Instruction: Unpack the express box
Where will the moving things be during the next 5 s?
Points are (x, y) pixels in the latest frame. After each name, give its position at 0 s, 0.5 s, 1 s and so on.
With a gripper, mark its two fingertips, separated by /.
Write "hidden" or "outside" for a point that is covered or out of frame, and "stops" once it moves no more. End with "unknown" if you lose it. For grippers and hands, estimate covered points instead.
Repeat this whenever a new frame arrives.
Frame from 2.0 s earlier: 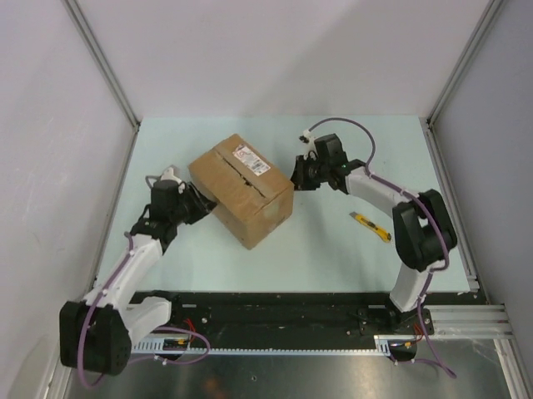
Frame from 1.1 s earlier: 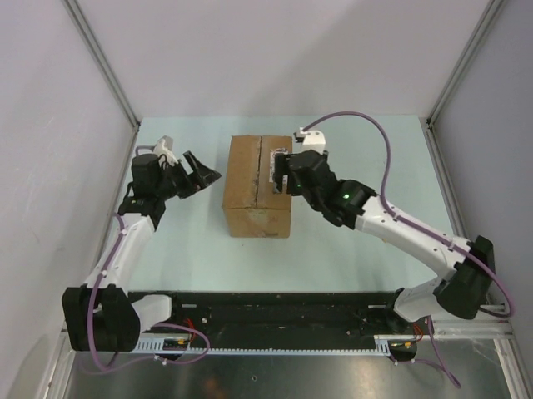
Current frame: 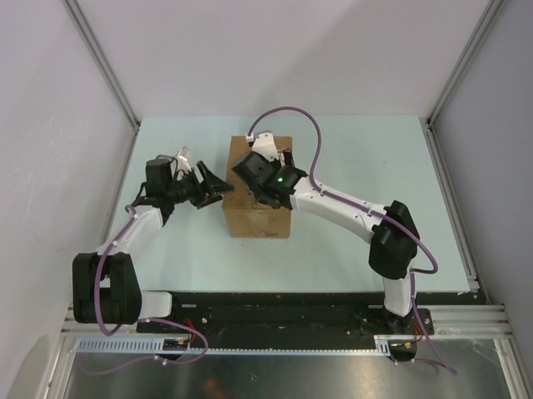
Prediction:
robot's left gripper: (222, 197)/(233, 188) (223, 197)/(233, 188) (222, 197)/(233, 188) (221, 197)/(232, 188) (215, 181)/(231, 178) (237, 174)/(262, 178) (236, 162)/(262, 167) (235, 162)/(261, 169) (205, 151)/(233, 153) (181, 172)/(207, 170) (185, 180)/(210, 177)
robot's right gripper: (261, 180)/(289, 173) (265, 173)/(293, 168) (301, 160)/(332, 158) (306, 175)/(334, 174) (302, 177)/(328, 176) (302, 177)/(328, 177) (306, 182)/(332, 182) (306, 182)/(331, 182) (306, 181)/(330, 182) (308, 179)/(332, 180) (297, 166)/(321, 164)

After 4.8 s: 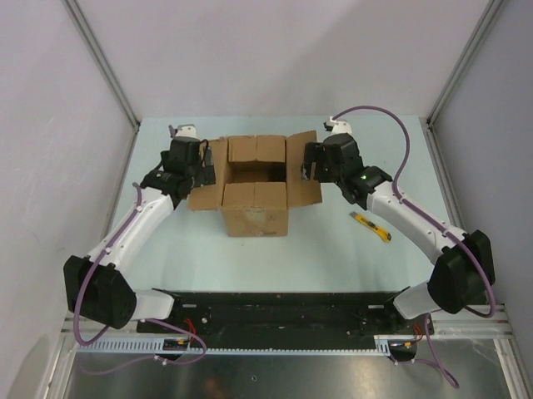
brown cardboard box: (256, 183) (256, 183) (256, 183) (256, 184) (256, 185) (258, 186) (268, 191) (279, 210) (279, 209) (280, 209) (284, 207)
robot's left gripper: (181, 177)/(207, 174) (184, 179)/(209, 176) (195, 152)/(221, 152) (210, 169)/(235, 169) (215, 177)/(234, 178) (226, 178)/(228, 178) (238, 176)/(238, 176) (254, 184)/(254, 184) stops
robot's right gripper: (303, 168)/(327, 168) (300, 161)/(327, 158) (292, 155)/(317, 150) (285, 170)/(310, 165) (281, 178)/(300, 175) (285, 178)/(290, 178) (282, 185)/(304, 182) (283, 174)/(288, 172) (282, 192)/(283, 192) (294, 171)/(300, 169) (305, 166)/(326, 158)

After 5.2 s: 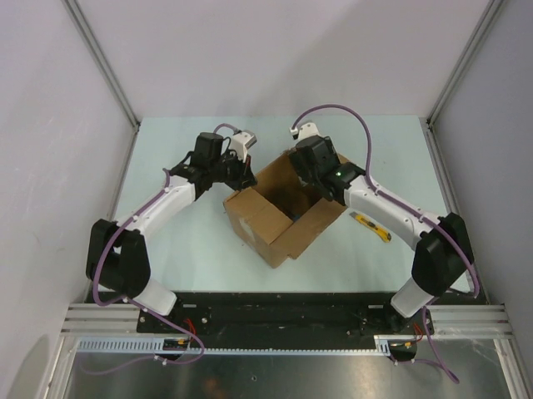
brown cardboard box: (284, 206) (278, 197) (272, 189) (269, 185) (268, 185) (267, 185) (267, 184) stops
robot's left gripper: (257, 182)/(257, 182) (252, 178)/(257, 181) (229, 154)/(249, 157) (225, 168)/(254, 172) (228, 175)/(256, 182) (226, 175)/(252, 183) (193, 161)/(224, 162) (171, 180)/(200, 177) (184, 185)/(212, 182) (184, 175)/(213, 170) (198, 163)/(220, 161)
robot's right gripper: (307, 171)/(327, 162) (315, 174)/(315, 174) (317, 182)/(317, 182) (312, 187)/(320, 188) (312, 193)/(323, 195) (312, 193)/(321, 195) stops

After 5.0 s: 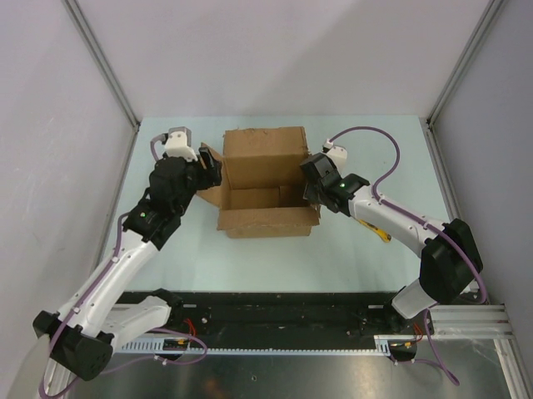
brown cardboard box: (263, 183) (265, 183) (266, 183) (271, 187) (277, 195) (279, 206) (277, 211) (277, 217) (277, 223) stops
robot's left gripper: (200, 163)/(220, 161) (209, 167)/(229, 165) (216, 180)/(234, 179) (223, 179)/(223, 179) (234, 178)/(234, 178) (241, 180)/(241, 180) (246, 179)/(246, 179) (248, 179)/(248, 179) (245, 182)/(245, 182) stops
robot's right gripper: (310, 192)/(318, 194) (310, 192)/(318, 194) (310, 191)/(318, 193) (305, 191)/(320, 194) (298, 176)/(319, 172) (279, 193)/(294, 182) (274, 212)/(283, 205) (276, 225)/(285, 217) (278, 228)/(288, 220) (271, 225)/(280, 217) (267, 227)/(276, 220)

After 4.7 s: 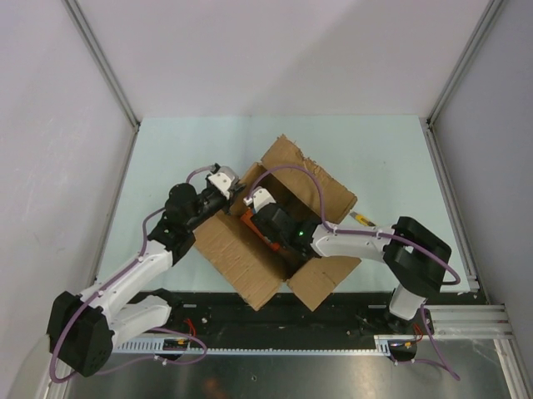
brown cardboard box: (277, 228) (276, 227) (276, 226) (276, 212) (279, 206) (281, 201) (281, 202) (281, 203) (280, 204) (277, 206) (274, 216)
blue tube: hidden hidden hidden (281, 192) (338, 186) (391, 190) (394, 204) (397, 204) stops
orange tube: (261, 230) (260, 231) (261, 229) (259, 230) hidden hidden hidden hidden hidden (250, 230) (250, 226)
robot's left gripper: (246, 183)/(246, 183) (244, 183)/(244, 183) (245, 181)/(245, 181) (243, 177)/(243, 177) (242, 175)/(244, 176) (238, 177)/(241, 178) (236, 177)/(239, 178) (237, 178)/(240, 179) (240, 179)/(242, 180) (240, 179)/(242, 179) (237, 173)/(239, 174)
robot's right gripper: (268, 227)/(277, 219) (269, 226)/(271, 224) (275, 224)/(277, 222) (279, 195)/(281, 194) (343, 143)/(346, 143) (393, 189)/(395, 190) (394, 195)/(396, 196) (388, 186)/(408, 192) (371, 145)/(396, 145) (295, 190)/(307, 180) (276, 206)/(289, 194)

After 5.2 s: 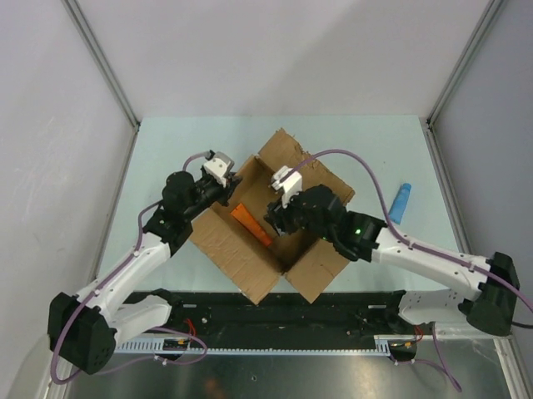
brown cardboard box: (273, 220) (275, 225) (275, 226) (275, 226) (275, 225) (276, 216) (275, 201) (269, 190) (264, 183) stops
orange tube: (251, 224) (252, 222) (252, 222) (253, 221) (254, 220) hidden (296, 171) (350, 163) (376, 195) (377, 197) (381, 199)
robot's left gripper: (240, 175)/(242, 176) (242, 175)/(243, 176) (243, 175)/(244, 176) (243, 175)/(245, 177) (243, 175)/(245, 176) (241, 173)/(243, 175) (235, 169)/(236, 169) (217, 181)/(219, 181) (212, 182)/(214, 181) (204, 179)/(217, 178) (191, 165)/(211, 162)
robot's right gripper: (265, 217)/(277, 204) (263, 226)/(270, 219) (255, 228)/(265, 220) (255, 224)/(263, 218) (258, 221)/(263, 217) (264, 211)/(269, 208) (283, 185)/(288, 183) (363, 159)/(368, 160) (375, 195)/(379, 196) (372, 194)/(381, 198) (368, 176)/(389, 186)

